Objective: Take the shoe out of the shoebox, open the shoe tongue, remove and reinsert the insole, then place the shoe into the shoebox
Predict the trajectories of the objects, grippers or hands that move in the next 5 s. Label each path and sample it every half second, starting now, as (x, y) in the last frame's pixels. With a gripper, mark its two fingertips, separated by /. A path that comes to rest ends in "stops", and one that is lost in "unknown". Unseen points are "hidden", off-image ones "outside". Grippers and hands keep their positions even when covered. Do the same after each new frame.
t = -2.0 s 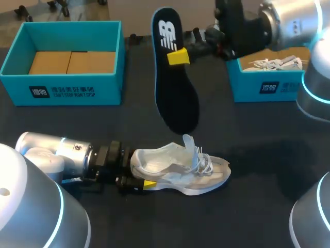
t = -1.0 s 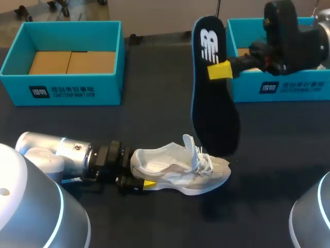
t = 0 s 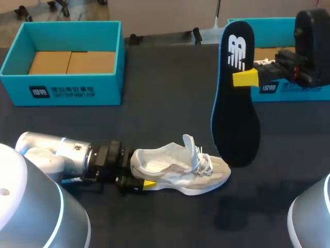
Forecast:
black and blue insole: (236, 97) (240, 103) stops
robot's left gripper: (159, 162)/(156, 183) (159, 162)/(156, 183) (156, 161)/(153, 183) (147, 160)/(144, 183) (137, 158)/(134, 181) (136, 159)/(132, 182) (135, 156)/(130, 178) (135, 154)/(131, 177) (137, 150)/(134, 172) (142, 148)/(139, 171) (145, 146)/(142, 169)
robot's right gripper: (233, 81)/(232, 80) (238, 88)/(238, 87) stops

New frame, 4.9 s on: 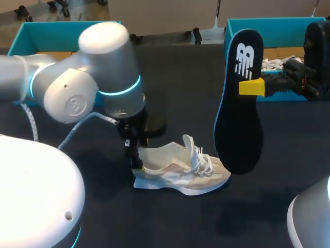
white and beige sneaker: (180, 169) (180, 169) (180, 169) (180, 169) (180, 169) (180, 167) (173, 163) (163, 164) (155, 167) (154, 175) (158, 181)
robot's left gripper: (144, 147)/(141, 169) (151, 136)/(147, 159) (165, 129)/(161, 153) (171, 140)/(168, 160) (170, 151)/(169, 157) (170, 150)/(170, 152) (170, 143)/(169, 145) (165, 143)/(163, 143) (161, 145)/(159, 146) (161, 155)/(159, 155) (167, 163)/(165, 163)

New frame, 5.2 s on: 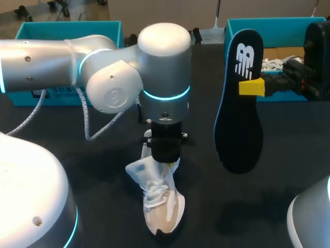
white and beige sneaker: (160, 181) (164, 182) (167, 183) stops
black and blue insole: (240, 104) (240, 104) (240, 104) (240, 104) (240, 104) (240, 104) (240, 104) (242, 98) (234, 83) (227, 74) (221, 69)
robot's left gripper: (169, 165)/(167, 165) (175, 166)/(173, 166) (187, 165)/(174, 165) (198, 136)/(170, 144) (186, 112)/(160, 125) (179, 96)/(158, 110) (172, 77)/(161, 96) (168, 64)/(165, 87) (165, 65)/(164, 88) stops
robot's right gripper: (239, 90)/(239, 89) (239, 90)/(239, 89) (239, 90)/(239, 89) (239, 90)/(239, 89) (239, 90)/(239, 89) (239, 90)/(239, 89) (239, 90)/(239, 89) (242, 81)/(242, 81) (232, 61)/(231, 61) (227, 59)/(227, 59) (218, 49)/(218, 49)

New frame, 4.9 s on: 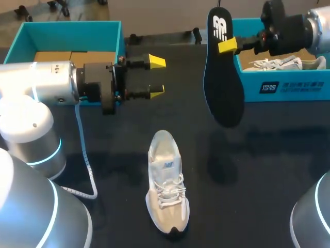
black and blue insole: (222, 70) (215, 66) (209, 63) (204, 64) (196, 66) (197, 66) (197, 66) (197, 65) (198, 63) (199, 62) (193, 65)
robot's left gripper: (165, 65)/(164, 88) (165, 65)/(164, 88) (165, 65)/(164, 88) (163, 61)/(163, 85) (174, 59)/(174, 83) (188, 56)/(187, 79) (192, 59)/(191, 71) (194, 60)/(192, 67) (195, 60)/(194, 65) (196, 62)/(196, 63) (191, 64)/(191, 65)
robot's right gripper: (219, 50)/(219, 50) (213, 48)/(213, 49) (204, 42)/(204, 42) (195, 44)/(195, 45) (191, 45)/(192, 46) (191, 45)/(192, 46) (191, 45)/(192, 46) (191, 45)/(192, 46) (191, 45)/(192, 46) (192, 45)/(192, 46) (194, 40)/(194, 50)

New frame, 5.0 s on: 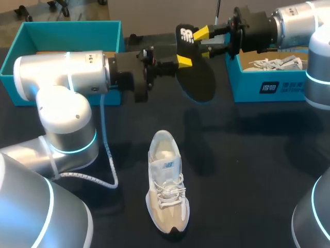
black and blue insole: (193, 65) (172, 73) (164, 69) (159, 61) (158, 58) (161, 66) (164, 73) (166, 83) (168, 88) stops
robot's left gripper: (191, 64)/(191, 65) (170, 70)/(170, 72) (162, 69)/(162, 71) (156, 60)/(156, 62) (156, 60)/(156, 61) (161, 68)/(161, 69) (161, 69)/(160, 69) (166, 77)/(166, 76) stops
robot's right gripper: (194, 40)/(194, 50) (207, 37)/(208, 60) (209, 38)/(211, 61) (209, 38)/(211, 62) (209, 38)/(211, 62) (209, 38)/(211, 62) (209, 38)/(211, 62) (209, 38)/(211, 62) (206, 41)/(212, 63) (197, 24)/(213, 44) (175, 19)/(202, 33)

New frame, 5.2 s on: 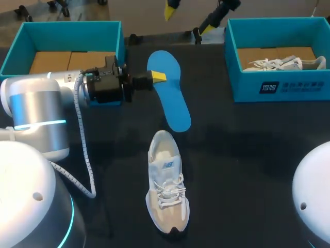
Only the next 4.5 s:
black and blue insole: (169, 90) (169, 90) (169, 90) (169, 90) (169, 90) (168, 88) (162, 76) (154, 56) (154, 47) (145, 45)
robot's left gripper: (165, 79)/(165, 77) (165, 79)/(165, 78) (165, 79)/(165, 78) (165, 79)/(165, 78) (165, 79)/(165, 78) (165, 79)/(165, 77) (158, 68)/(158, 67) (152, 55)/(152, 55) (153, 52)/(154, 53) (143, 53)/(143, 54)
robot's right gripper: (167, 20)/(197, 33) (154, 36)/(190, 40) (152, 38)/(187, 43) (170, 37)/(200, 51) (183, 40)/(205, 62) (187, 47)/(201, 72) (191, 50)/(199, 76) stops

